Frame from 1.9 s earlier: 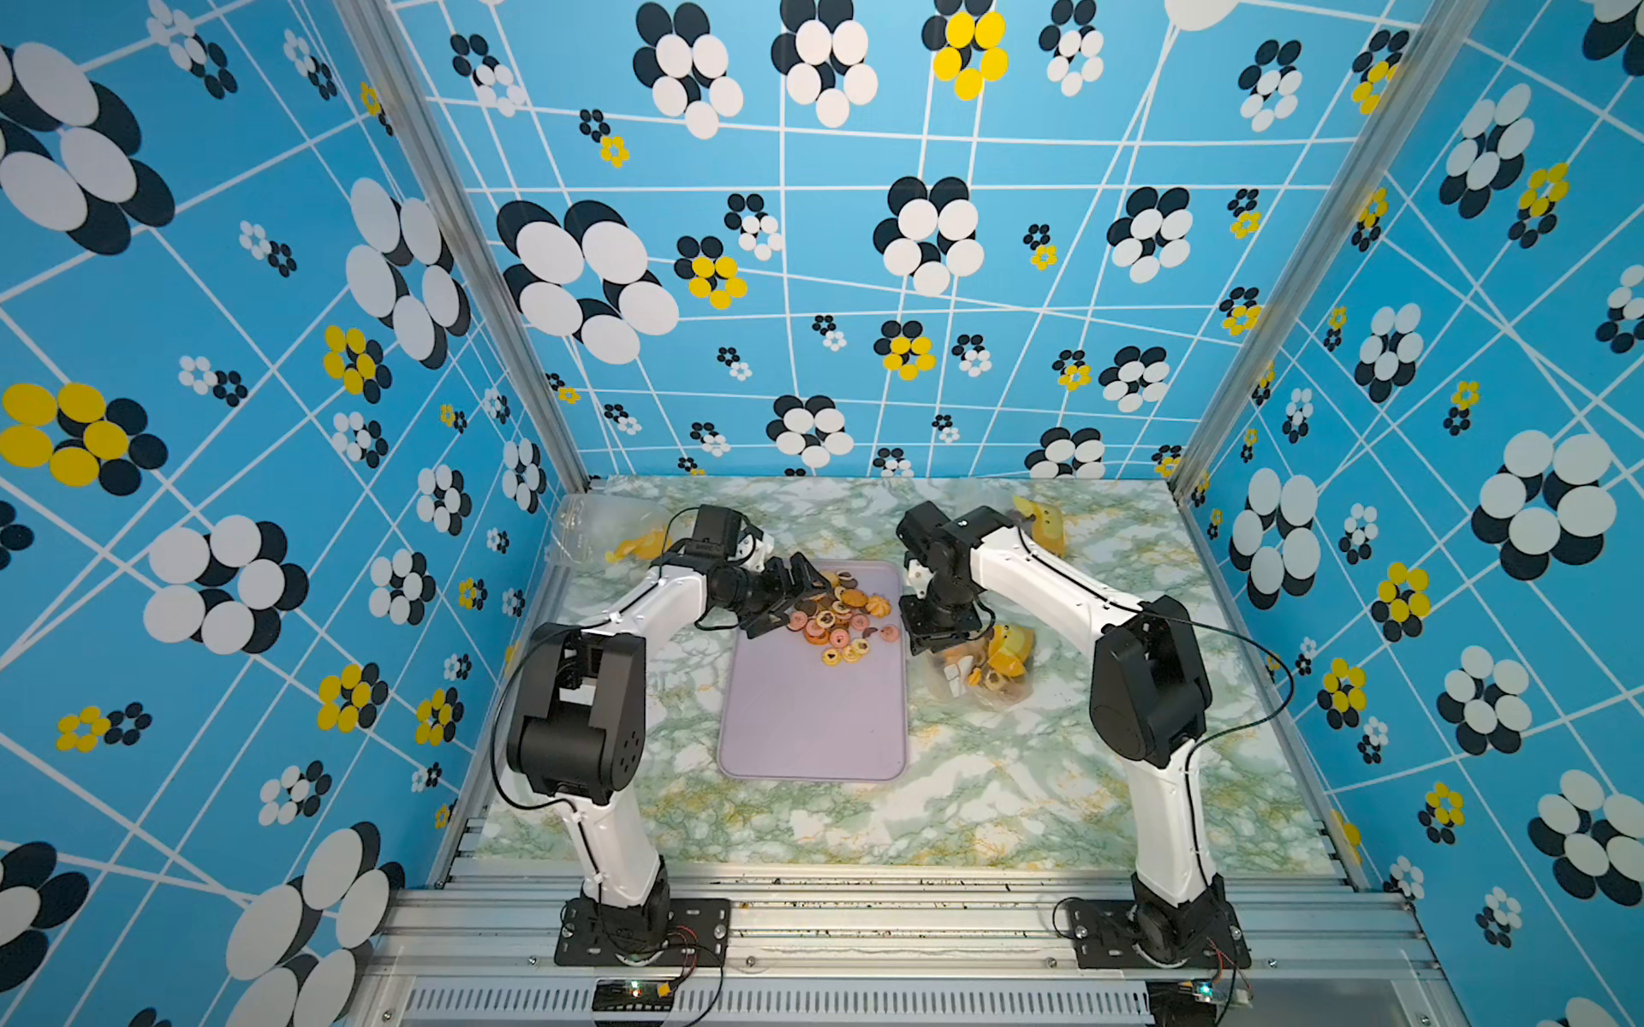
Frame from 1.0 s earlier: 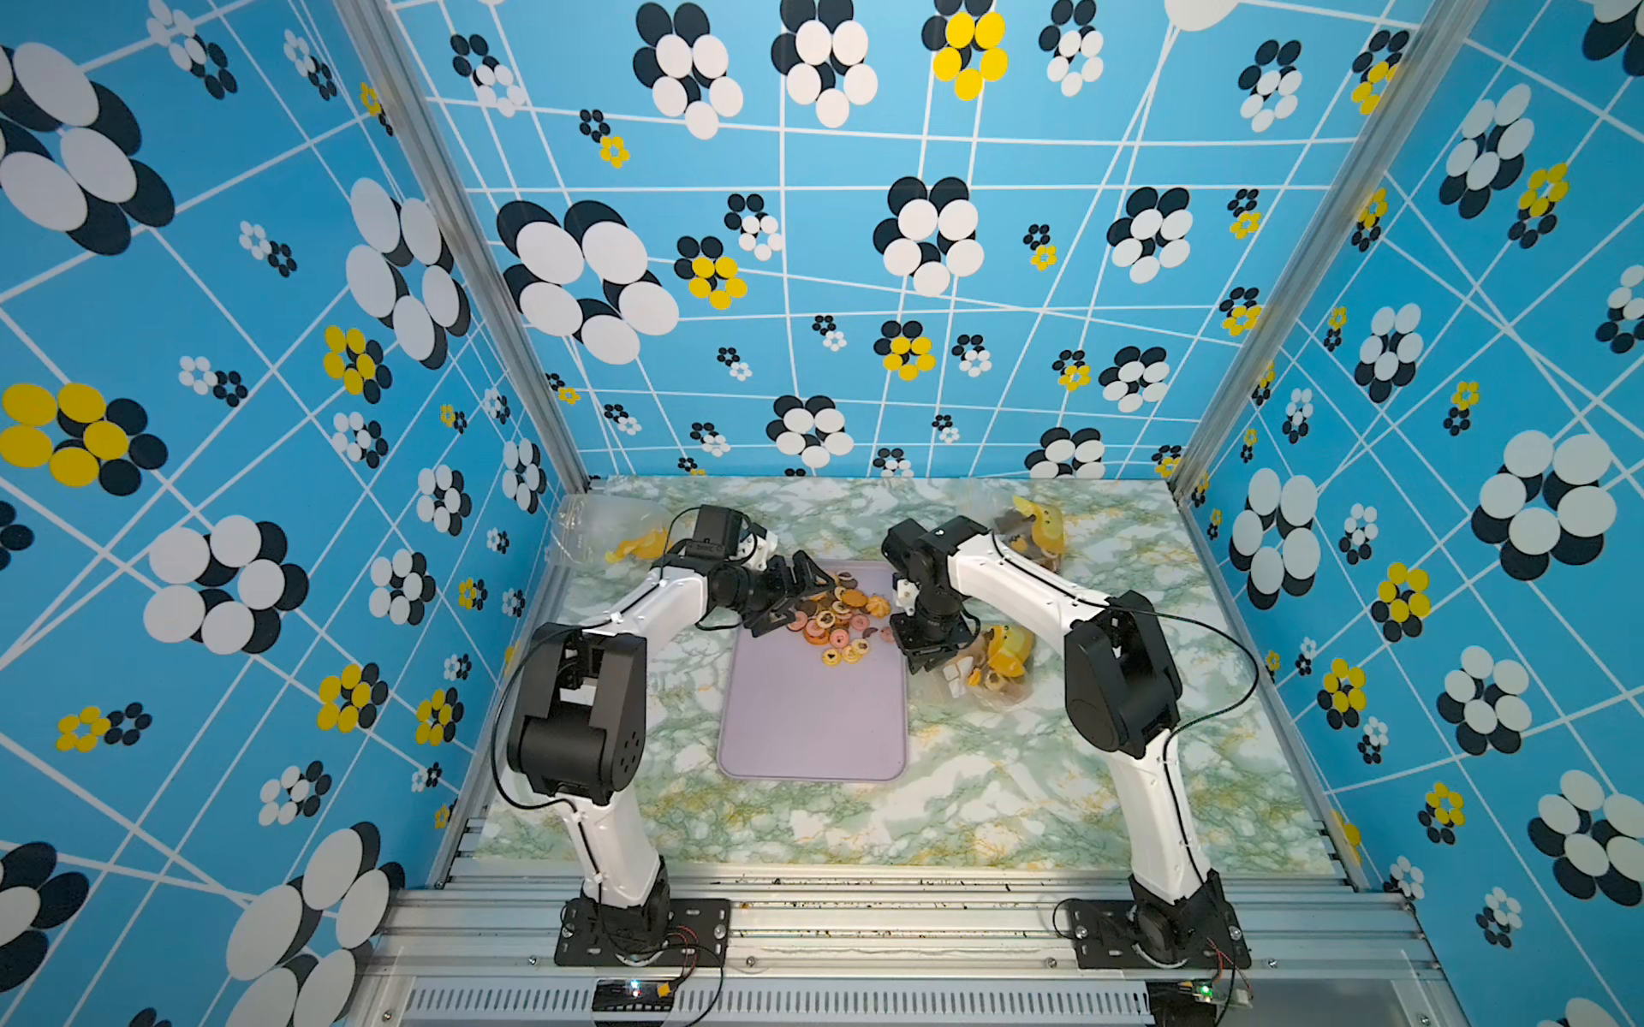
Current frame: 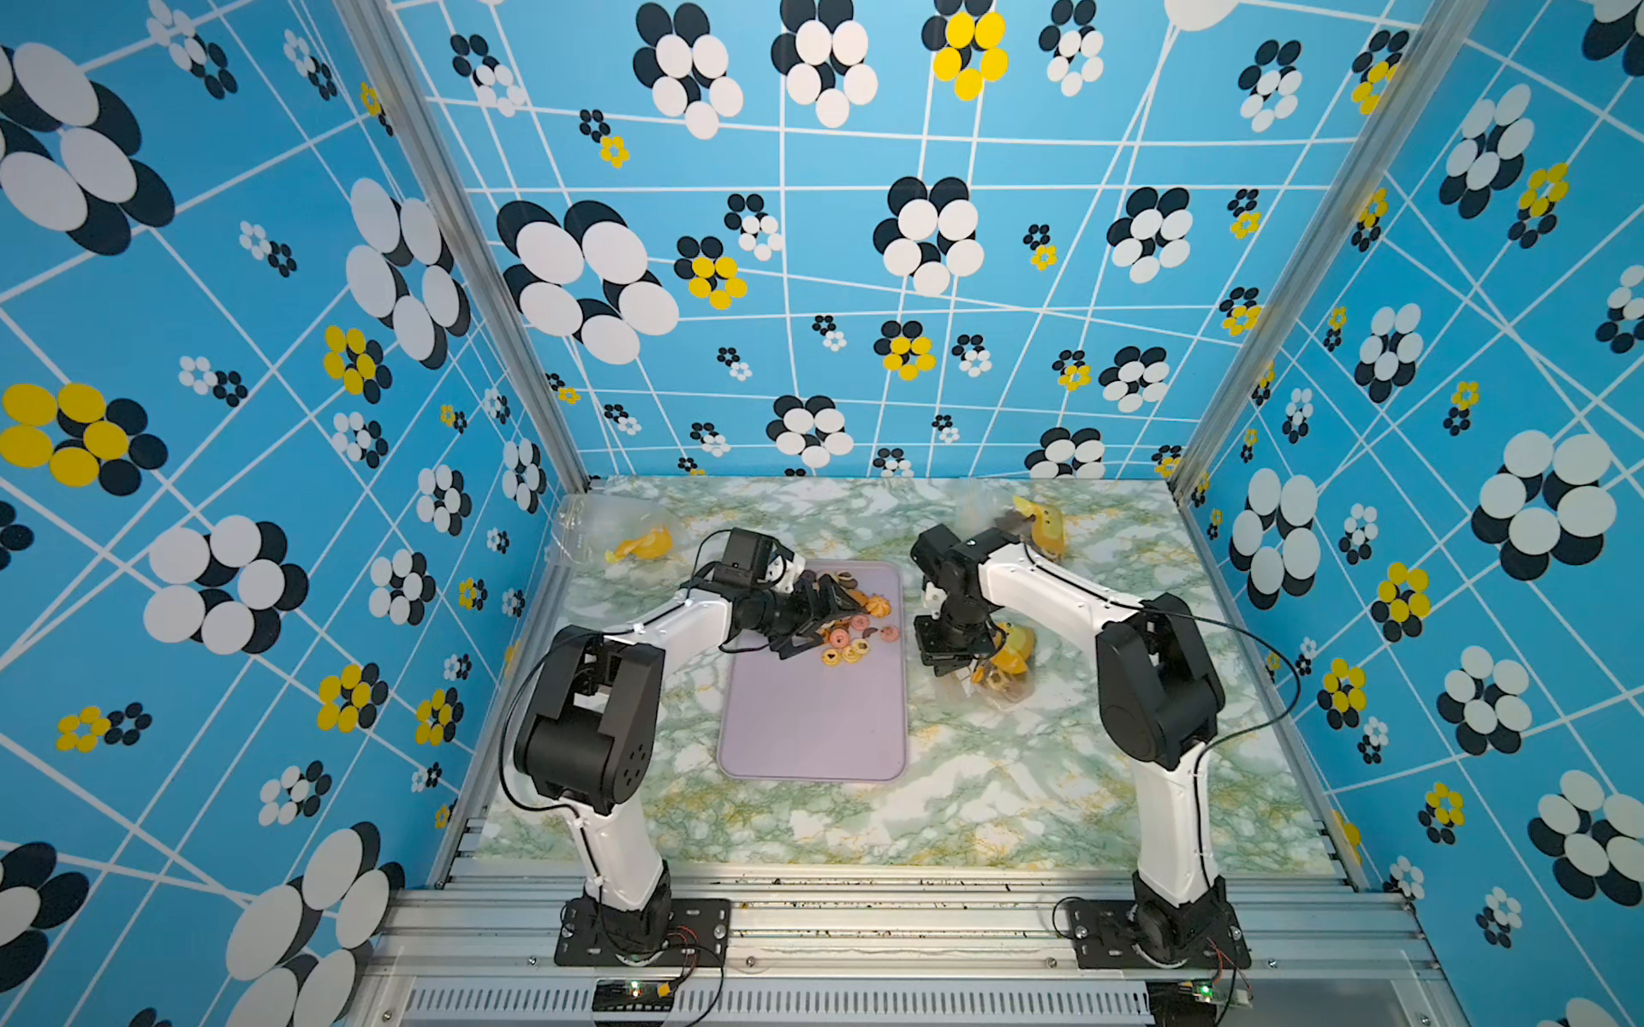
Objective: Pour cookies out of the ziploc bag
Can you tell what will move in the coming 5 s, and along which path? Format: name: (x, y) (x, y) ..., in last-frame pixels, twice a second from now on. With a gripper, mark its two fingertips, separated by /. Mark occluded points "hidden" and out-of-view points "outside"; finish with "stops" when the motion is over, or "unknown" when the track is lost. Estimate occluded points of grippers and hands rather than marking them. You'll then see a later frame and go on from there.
robot's left gripper: (825, 639)/(860, 609) (871, 636)/(897, 614) (881, 653)/(906, 630) (866, 644)/(890, 619) (863, 649)/(887, 624) (862, 651)/(887, 626) (863, 651)/(886, 626) (863, 650)/(886, 627) (873, 659)/(895, 638) (891, 677)/(913, 658) (906, 682)/(926, 665)
robot's right gripper: (937, 673)/(938, 673) (947, 654)/(948, 654) (916, 641)/(944, 643) (925, 671)/(948, 667) (916, 670)/(940, 666) (916, 663)/(933, 661) (925, 666)/(936, 664) (931, 665)/(933, 665) (946, 679)/(947, 679) (948, 663)/(949, 664) (949, 661)/(950, 661)

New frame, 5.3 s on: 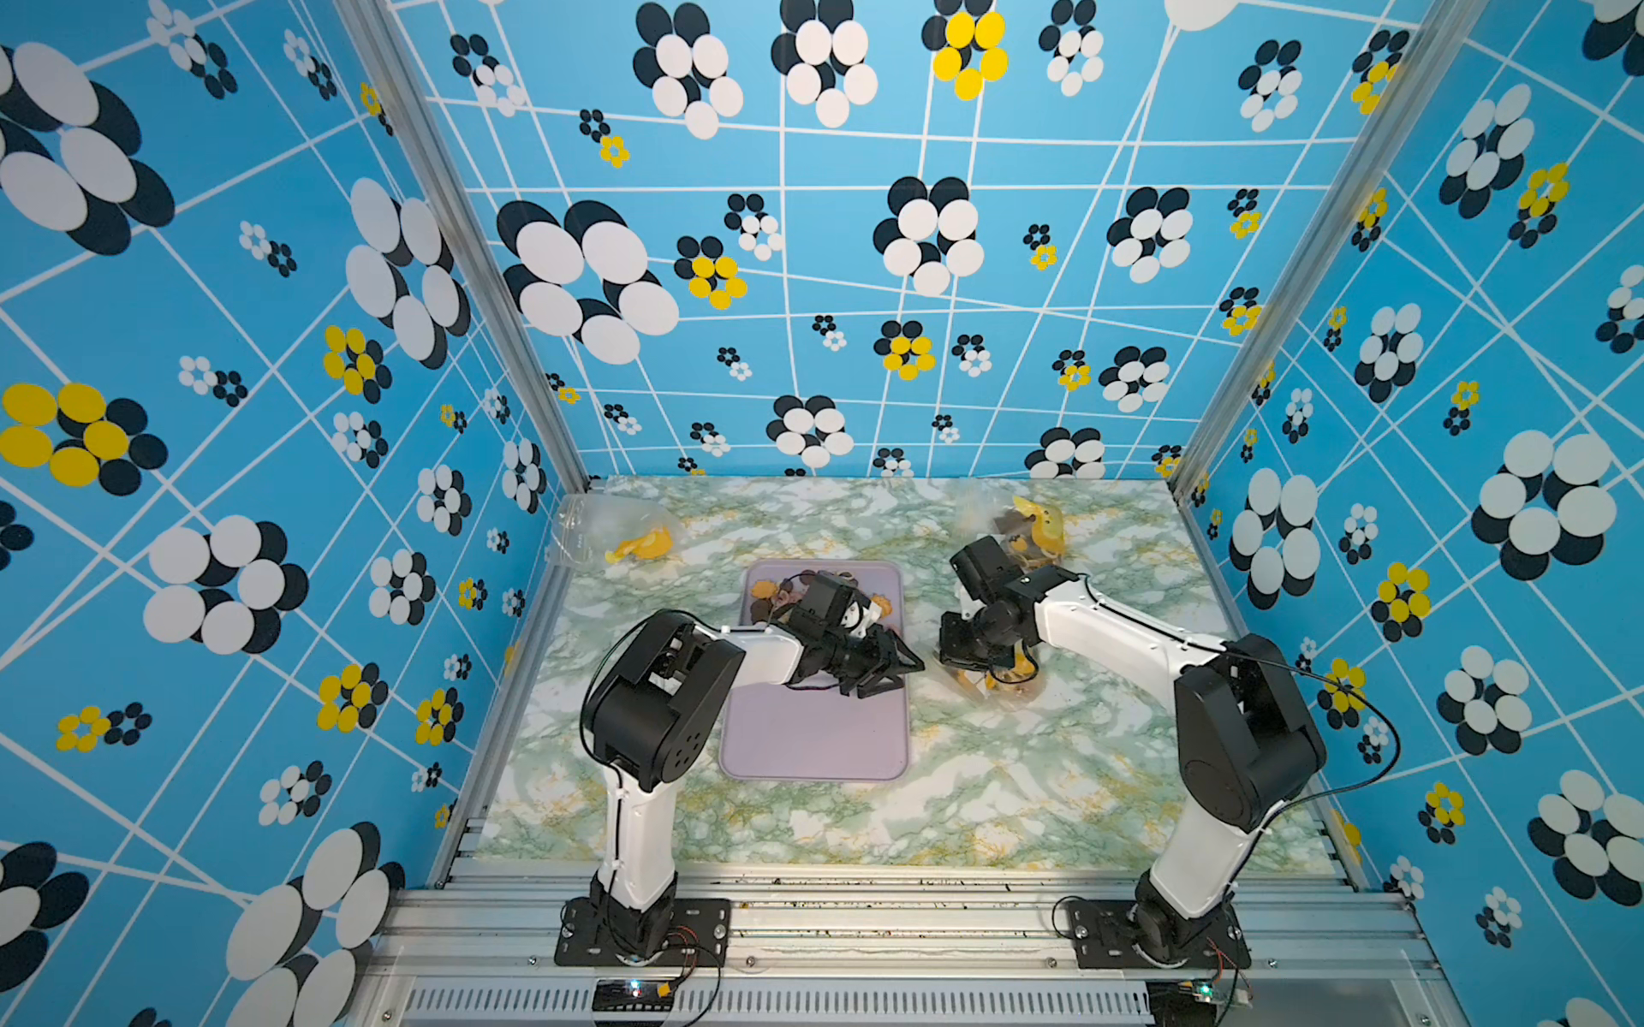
robot's left gripper: (904, 683)/(924, 667) (886, 671)/(907, 655) (844, 655)/(864, 637) (844, 655)/(864, 637) (844, 655)/(865, 637) (845, 654)/(865, 636) (878, 665)/(899, 648) (901, 663)/(921, 647) (924, 656)/(939, 642) (932, 659)/(947, 645) (942, 649)/(956, 635)

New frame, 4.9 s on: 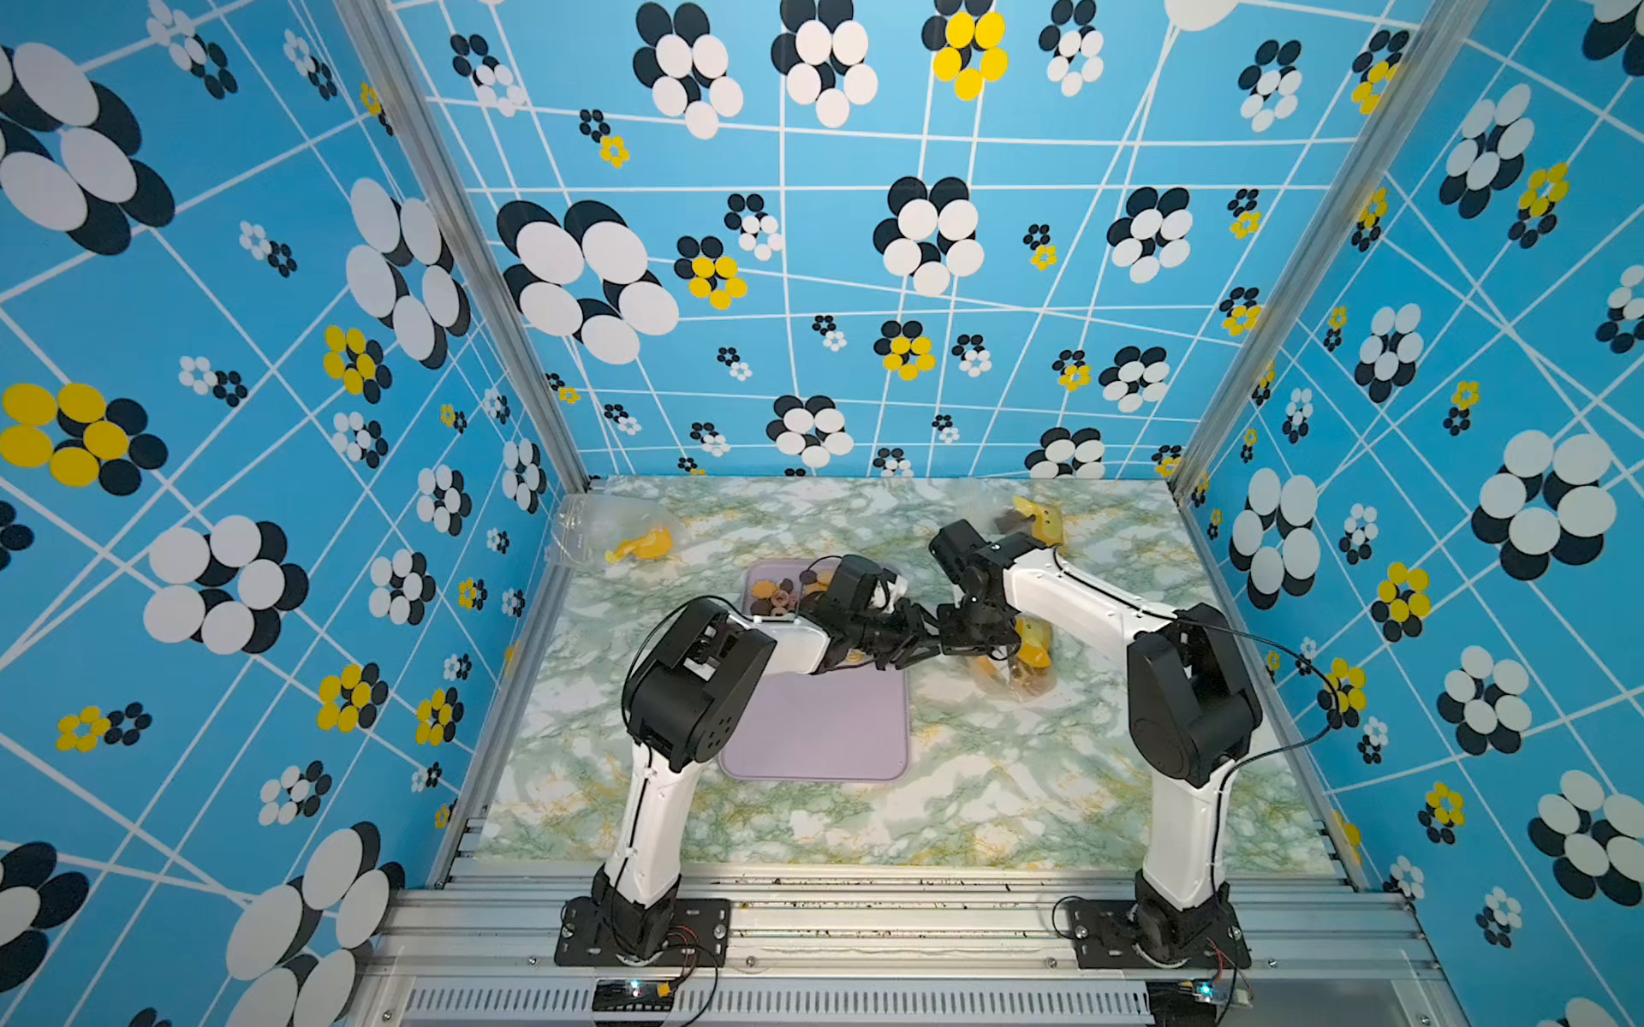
clear ziploc bag of cookies: (999, 652) (1001, 652) (1002, 652) (1002, 652) (1002, 654) (1002, 656) (998, 657) (988, 659) (970, 663) (956, 665) (958, 667)
robot's left gripper: (941, 650)/(954, 636) (947, 653)/(958, 642) (949, 657)/(958, 648) (957, 652)/(961, 648) (958, 652)/(958, 652) (960, 655)/(960, 655) (946, 665)/(947, 665) (933, 663)/(933, 663) (901, 664)/(901, 664) (861, 633)/(899, 628) (919, 645)/(950, 649)
robot's right gripper: (964, 652)/(965, 652) (964, 655)/(965, 655) (965, 653)/(966, 653) (966, 655)/(967, 655) (969, 654)/(970, 654) (982, 648)/(982, 648) (992, 630)/(993, 630) (991, 608)/(992, 608) (967, 616)/(968, 616) (938, 613)/(939, 613) (932, 611)/(933, 611)

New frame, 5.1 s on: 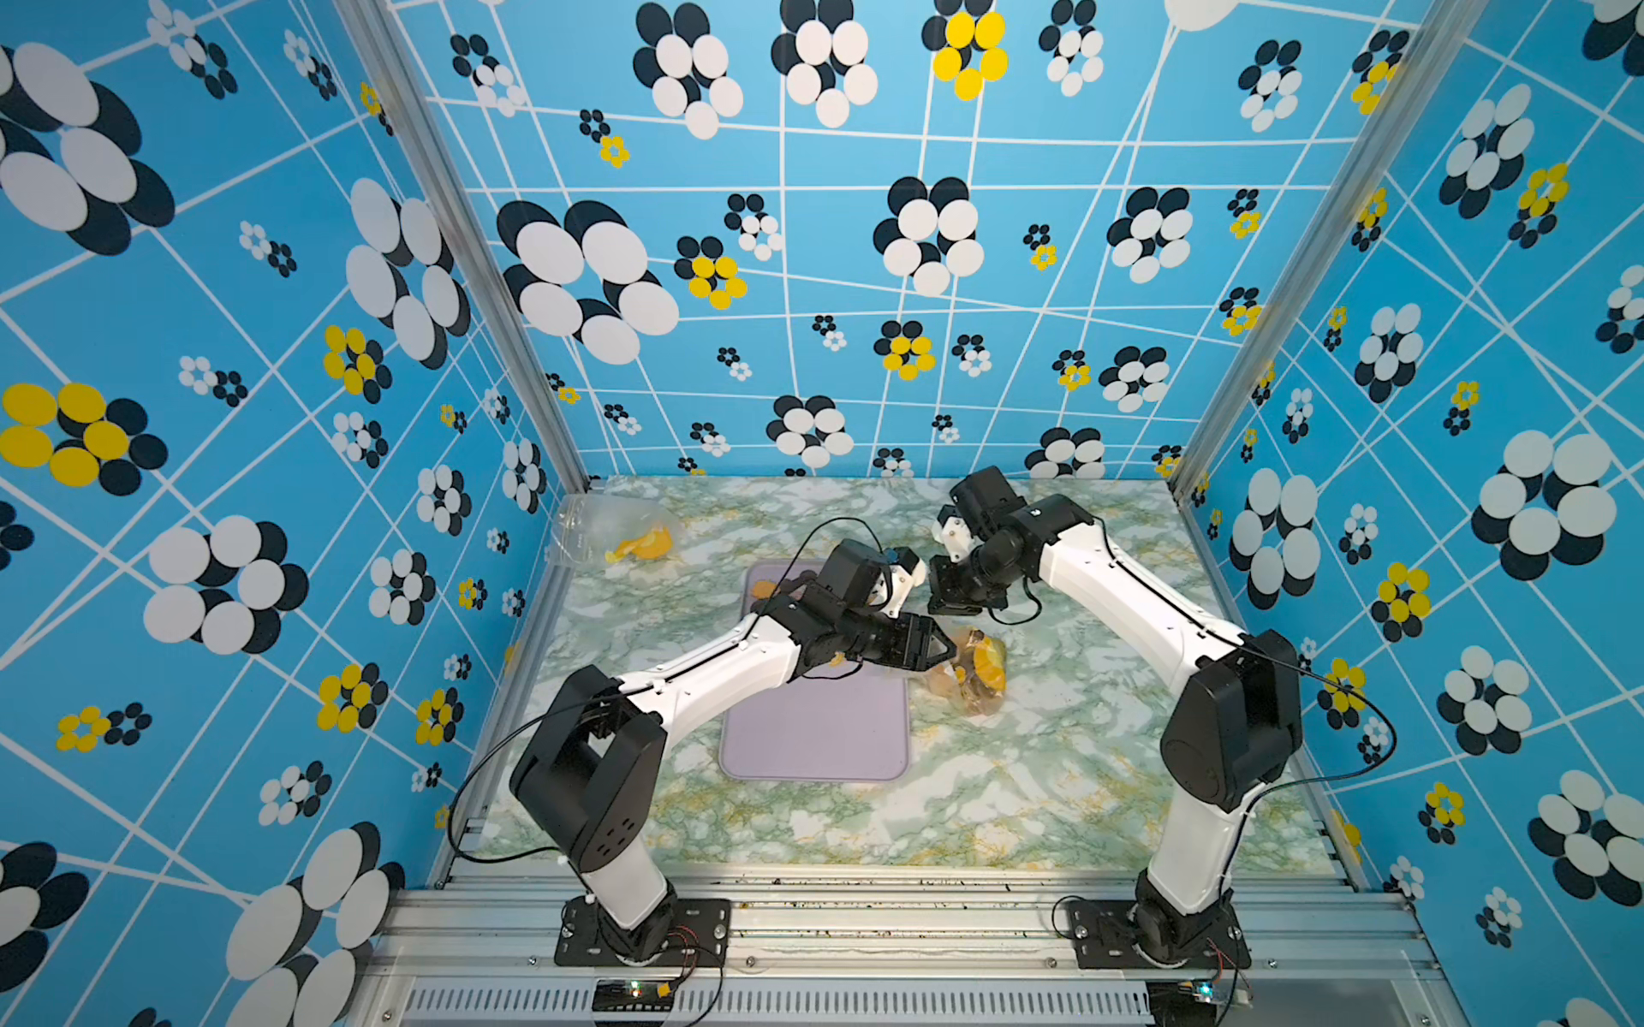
clear ziploc bag of cookies: (958, 668) (958, 668) (958, 668) (958, 668) (958, 668) (958, 668) (953, 662) (943, 651) (921, 644) (881, 642) (839, 639)
robot's left gripper: (924, 648)/(956, 652) (936, 645)/(965, 649) (942, 651)/(970, 657) (935, 662)/(958, 666) (931, 658)/(955, 661) (934, 661)/(935, 661) (921, 654)/(921, 654) (917, 652)/(918, 652) (892, 619)/(893, 619) (859, 624)/(860, 624) (806, 628)/(807, 628)
robot's right gripper: (930, 610)/(931, 610) (929, 601)/(965, 607) (950, 605)/(1002, 616) (985, 647)/(1046, 664) (970, 661)/(1025, 679) (978, 668)/(1024, 687) (976, 689)/(1000, 700) (980, 684)/(980, 684) (968, 627)/(968, 628) (921, 630)/(921, 630) (861, 606)/(861, 606)

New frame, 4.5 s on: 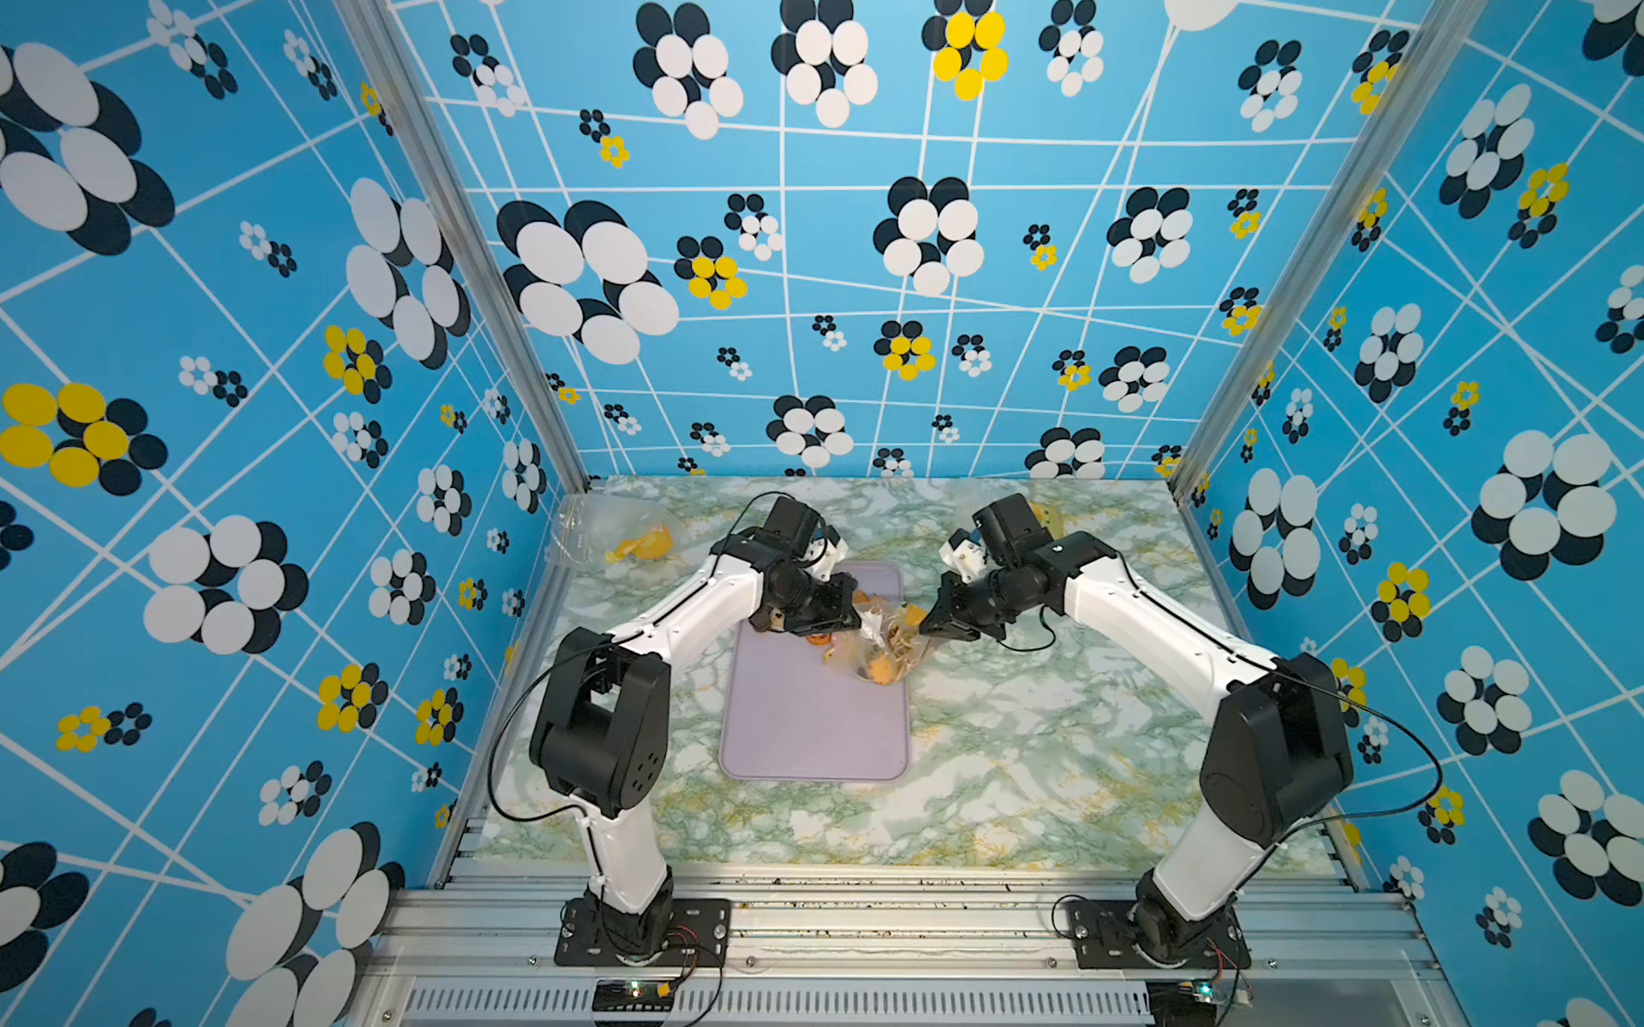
clear ziploc bag of cookies: (881, 642) (839, 639) (817, 635) (822, 632) (822, 632) (821, 632) (817, 632) (814, 636) (810, 659) stops
robot's left gripper: (859, 624)/(860, 624) (806, 628)/(807, 628) (780, 626)/(780, 626) (783, 631)/(783, 630) (784, 635)/(784, 635) (781, 639)/(781, 639) (778, 639)/(779, 639) (776, 636)/(776, 635) (774, 644)/(774, 644) stops
robot's right gripper: (921, 630)/(921, 630) (861, 606)/(861, 606) (834, 612)/(835, 612) (859, 611)/(860, 611) (860, 614)/(861, 614) (846, 605)/(847, 605) (839, 608)/(840, 608) (842, 617)/(844, 616) (859, 667)/(903, 665) (846, 642)/(880, 661) (852, 650)/(852, 651)

